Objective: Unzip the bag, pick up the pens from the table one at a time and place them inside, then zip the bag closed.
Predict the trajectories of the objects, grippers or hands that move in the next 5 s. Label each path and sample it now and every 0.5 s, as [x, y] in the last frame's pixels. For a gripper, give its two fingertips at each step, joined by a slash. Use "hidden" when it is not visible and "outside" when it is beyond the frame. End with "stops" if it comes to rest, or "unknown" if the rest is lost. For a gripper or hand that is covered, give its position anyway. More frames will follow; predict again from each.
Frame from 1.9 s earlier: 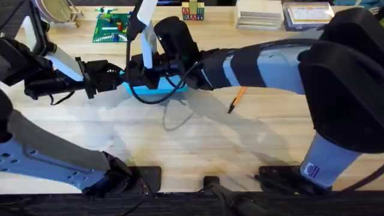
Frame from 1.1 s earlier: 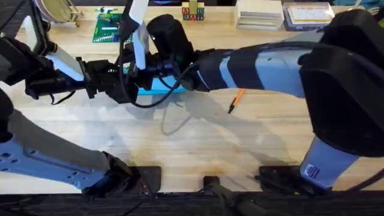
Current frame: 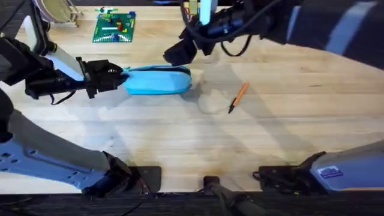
robot's left gripper: [127, 73]/[127, 73] [122, 62]/[132, 82] [118, 57]/[131, 80] [110, 51]/[126, 78] [95, 59]/[123, 79] [97, 64]/[126, 77] stops
robot's right gripper: [163, 54]/[179, 36] [181, 51]/[197, 26] [181, 48]/[198, 23] [186, 42]/[204, 15] [200, 47]/[215, 27] [208, 38]/[208, 38] [202, 55]/[202, 55] [190, 58]/[190, 58] [181, 60]/[181, 60] [178, 64]/[178, 64] [173, 62]/[173, 62]

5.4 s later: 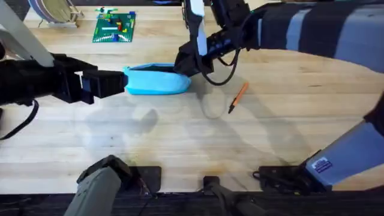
robot's right gripper: [173, 69]/[173, 69] [174, 74]/[174, 74] [174, 83]/[173, 68] [174, 87]/[173, 63] [185, 62]/[200, 40] [221, 50]/[253, 42] [247, 64]/[282, 70] [249, 71]/[280, 86] [236, 82]/[261, 97] [237, 90]/[255, 102] [244, 94]/[244, 95]

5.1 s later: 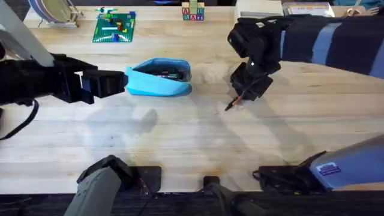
orange pen with black cap: [239, 98] [240, 87] [240, 59] [234, 35] [216, 22] [196, 30] [175, 43] [167, 54] [165, 58] [164, 64] [164, 70]
robot's right gripper: [244, 94]/[244, 94] [244, 88]/[244, 88] [243, 51]/[243, 52] [241, 18]/[241, 18] [212, 10]/[212, 10] [189, 16]/[189, 16] [164, 42]/[164, 42] [164, 53]/[164, 53] [163, 58]/[163, 58] [159, 63]/[159, 63] [162, 71]/[162, 70]

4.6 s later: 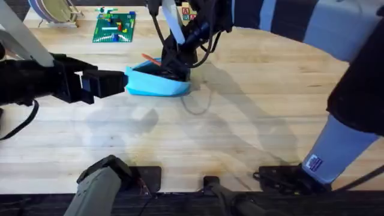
orange pen with black cap: [163, 65] [164, 71] [164, 71] [166, 73] stops
robot's left gripper: [97, 67]/[126, 74] [97, 67]/[126, 74] [97, 67]/[126, 74] [97, 67]/[126, 74] [97, 67]/[125, 74] [96, 66]/[125, 74] [96, 66]/[125, 74] [96, 66]/[125, 74] [96, 66]/[125, 74] [92, 65]/[122, 73] [72, 67]/[102, 73]
robot's right gripper: [160, 65]/[160, 65] [163, 73]/[163, 73] [163, 86]/[163, 63] [161, 84]/[163, 63] [155, 70]/[161, 46] [173, 57]/[187, 31] [175, 52]/[193, 29] stops

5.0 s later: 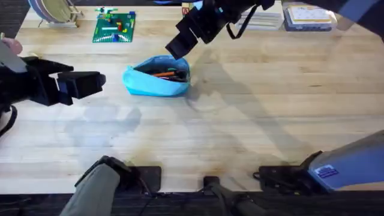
robot's left gripper: [72, 67]/[102, 73] [69, 71]/[95, 78] [66, 73]/[89, 82] stops
robot's right gripper: [173, 50]/[194, 29] [173, 49]/[194, 29] [168, 39]/[192, 22] [166, 41]/[192, 23] [138, 33]/[166, 8] [109, 23]/outside [105, 33]/[136, 9] [112, 50]/[139, 31] [112, 55]/[139, 38] [116, 61]/[140, 46] [118, 64]/[140, 51]

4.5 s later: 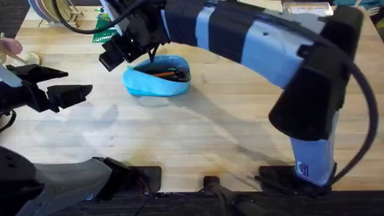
robot's right gripper: [116, 61]/[140, 46] [118, 64]/[140, 51] [123, 72]/[139, 62] [123, 73]/[137, 64] [121, 73]/[133, 66] [122, 72]/[131, 67] [120, 72]/[126, 68] [122, 71]/[124, 69] [123, 70]/[124, 70] [126, 67]/[126, 67] [125, 66]/[125, 66]

